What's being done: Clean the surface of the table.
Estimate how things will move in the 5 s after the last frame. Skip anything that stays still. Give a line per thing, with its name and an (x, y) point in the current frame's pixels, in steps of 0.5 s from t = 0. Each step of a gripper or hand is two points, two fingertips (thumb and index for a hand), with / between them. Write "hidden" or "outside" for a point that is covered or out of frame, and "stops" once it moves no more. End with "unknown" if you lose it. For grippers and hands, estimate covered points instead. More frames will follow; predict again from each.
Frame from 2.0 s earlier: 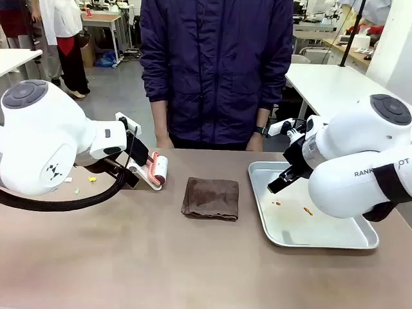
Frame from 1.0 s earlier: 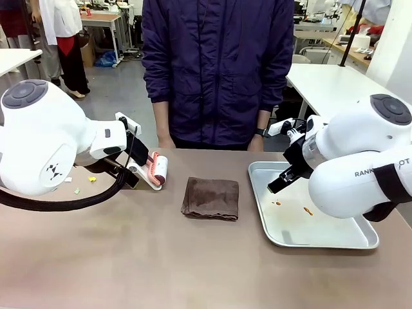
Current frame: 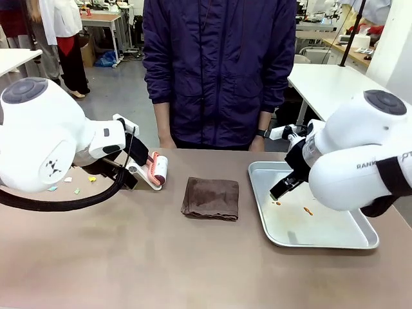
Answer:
robot's left gripper: (133, 189)/(110, 175) (142, 180)/(114, 182) (58, 123)/(40, 142) outside outside outside outside (60, 116)/(41, 131) (105, 129)/(86, 138) (124, 139)/(105, 144) (123, 137)/(104, 144)
robot's right gripper: (294, 183)/(272, 196) (300, 197)/(274, 192) (338, 169)/(324, 141) outside/(411, 140) outside outside outside (336, 160)/(317, 143) (268, 185)/(244, 175) (251, 201)/(223, 189) (251, 201)/(223, 189)

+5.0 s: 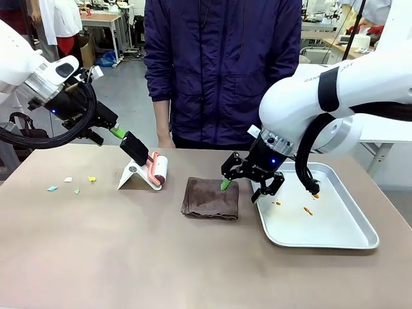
pink lint roller with black handle: (147, 160) (147, 160) (147, 160) (147, 160) (147, 160) (147, 160) (147, 159) (147, 156) (147, 154) (151, 145) (129, 123)
brown cloth: (211, 199) (211, 199) (211, 199) (211, 199) (211, 199) (211, 199) (211, 199) (211, 199) (211, 198) (213, 195) (225, 186)
robot's left gripper: (123, 137)/(104, 144) (132, 138)/(110, 149) (137, 135)/(115, 147) (138, 137)/(117, 150) (140, 140)/(119, 152) (141, 143)/(125, 153) (133, 149)/(130, 151) (134, 146)/(130, 149) (133, 143)/(128, 146) (136, 130)/(133, 134) (112, 111)/(110, 117)
robot's right gripper: (251, 201)/(223, 189) (250, 198)/(221, 187) (244, 199)/(216, 190) (245, 202)/(217, 195) (242, 202)/(215, 194) (238, 203)/(219, 198) (233, 203)/(222, 200) (226, 201)/(224, 201) (226, 201)/(224, 201) (226, 190)/(224, 189) (227, 168)/(226, 166)

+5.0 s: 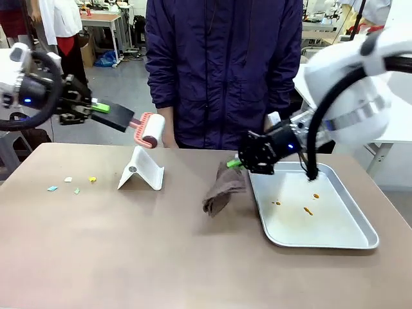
pink lint roller with black handle: (129, 123) (59, 128) (4, 156) (0, 157) stops
brown cloth: (225, 186) (270, 189) (349, 161) (390, 189) (388, 189) (388, 189) (388, 189) (388, 189) (387, 190) (370, 194) (352, 196)
hand on the right: (254, 157)/(259, 164) (256, 158)/(261, 165) (258, 158)/(263, 165) (258, 158)/(263, 165) (259, 158)/(264, 165) (257, 154)/(262, 160) (255, 137)/(261, 143) (277, 119)/(299, 135) (276, 119)/(298, 134) (276, 119)/(297, 134) (274, 119)/(295, 135)
robot's left gripper: (112, 111)/(110, 117) (33, 113)/(34, 121) outside outside stops
robot's right gripper: (227, 168)/(226, 166) (271, 176)/(270, 175) (366, 140)/(367, 138) (405, 171)/(406, 169) (407, 171)/(408, 169) (407, 171)/(408, 169) (407, 171)/(408, 169) (407, 171)/(408, 169) (406, 172)/(407, 169) (373, 178)/(372, 176) (360, 184)/(358, 183)

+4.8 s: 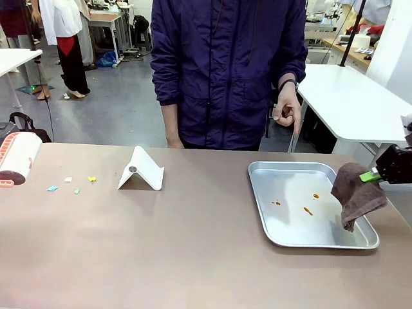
brown cloth: (357, 194) (345, 199) (331, 204) (323, 205) (311, 204) (295, 206) (286, 211) (296, 206) (307, 202) (317, 200) (319, 196)
hand on the left: (183, 156)/(177, 162) (182, 155)/(176, 162) (178, 156)/(172, 163) (165, 158)/(160, 165) (159, 160)/(154, 167) (154, 167)/(149, 174) (155, 162)/(150, 169) (161, 159)/(156, 166) (172, 156)/(167, 163) (178, 155)/(173, 162) (179, 155)/(173, 162)
hand on the right: (275, 119)/(295, 135) (274, 120)/(294, 136) (264, 127)/(283, 144) (259, 133)/(256, 136) (247, 153)/(251, 160) (247, 160)/(250, 166) (250, 153)/(254, 160) (249, 154)/(254, 160) (253, 155)/(258, 162) (258, 156)/(263, 163) (259, 156)/(265, 164)
robot's right gripper: (363, 182)/(362, 180) (351, 188)/(349, 187) (328, 198)/(327, 197) (315, 200)/(314, 199) (300, 197)/(299, 197) (283, 201)/(282, 201) (274, 213)/(273, 213) (281, 208)/(280, 208) (295, 199)/(294, 199) (310, 195)/(308, 195) (309, 188)/(307, 188)

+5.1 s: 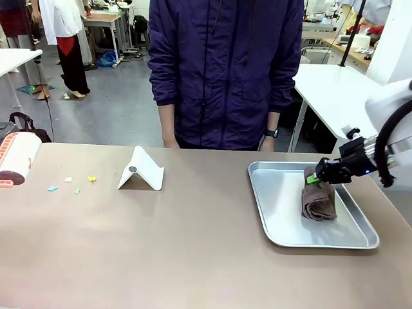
pink lint roller with black handle: (0, 158) (0, 158) (0, 158) (0, 158) (0, 158) (0, 158) (0, 159) (1, 164) (5, 176) (9, 186) (17, 186)
brown cloth: (319, 195) (338, 181) (358, 167) (374, 166) stops
hand on the left: (179, 155)/(173, 162) (180, 155)/(174, 162) (181, 155)/(175, 162) (181, 154)/(176, 162) (182, 154)/(176, 162) (182, 154)/(177, 161) (183, 153)/(177, 159) (182, 151)/(177, 157) (181, 149)/(176, 155) (180, 147)/(176, 153) (179, 146)/(175, 152)
hand on the right: (259, 156)/(265, 164) (259, 156)/(264, 163) (259, 156)/(264, 163) (259, 156)/(264, 163) (259, 155)/(264, 162) (259, 154)/(264, 161) (257, 153)/(263, 159) (256, 152)/(261, 158) (253, 151)/(258, 155) (250, 150)/(255, 154) (249, 150)/(254, 154)
robot's right gripper: (309, 184)/(308, 184) (321, 163)/(320, 162) (362, 150)/(363, 148) (390, 149)/(391, 147) (386, 150)/(387, 148) stops

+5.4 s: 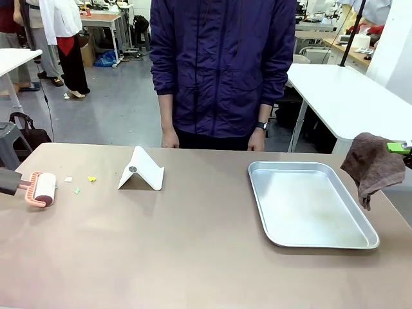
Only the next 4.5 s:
pink lint roller with black handle: (24, 186) (48, 182) (71, 178) (57, 155) (42, 133) (16, 155) (1, 168) (2, 168) (4, 168) (43, 150)
brown cloth: (373, 167) (373, 167) (373, 167) (373, 167) (373, 167) (373, 167) (373, 167) (373, 167) (372, 165) (317, 151)
white paper scrap: (68, 180) (83, 173) (97, 166) (91, 138) (84, 111) (50, 128) (34, 138) (36, 138) (40, 138) (91, 128)
green paper scrap: (77, 191) (89, 185) (101, 180) (93, 155) (86, 131) (48, 154) (29, 167) (32, 167) (35, 167) (85, 155)
hand on the left: (178, 145)/(174, 152) (177, 146)/(173, 152) (176, 146)/(171, 153) (175, 148)/(171, 154) (175, 149)/(170, 156) (176, 152)/(171, 158) (177, 154)/(172, 161) stops
hand on the right: (248, 150)/(254, 154) (248, 151)/(253, 155) (247, 151)/(252, 156) (247, 152)/(252, 158) (247, 153)/(252, 160) (251, 155)/(256, 162) (254, 157)/(259, 164) stops
robot's left gripper: outside (22, 172)/(19, 177) (50, 169)/(46, 174) (55, 165)/(52, 169) (6, 128)/(8, 134) outside outside outside outside outside
robot's right gripper: (386, 150)/(387, 148) (386, 150)/(387, 148) (386, 150)/(387, 148) (386, 150)/(387, 148) (386, 150)/(387, 148) (386, 150)/(387, 148) (386, 150)/(387, 148) (386, 150)/(387, 148) (386, 150)/(387, 148) (330, 134)/(331, 133)

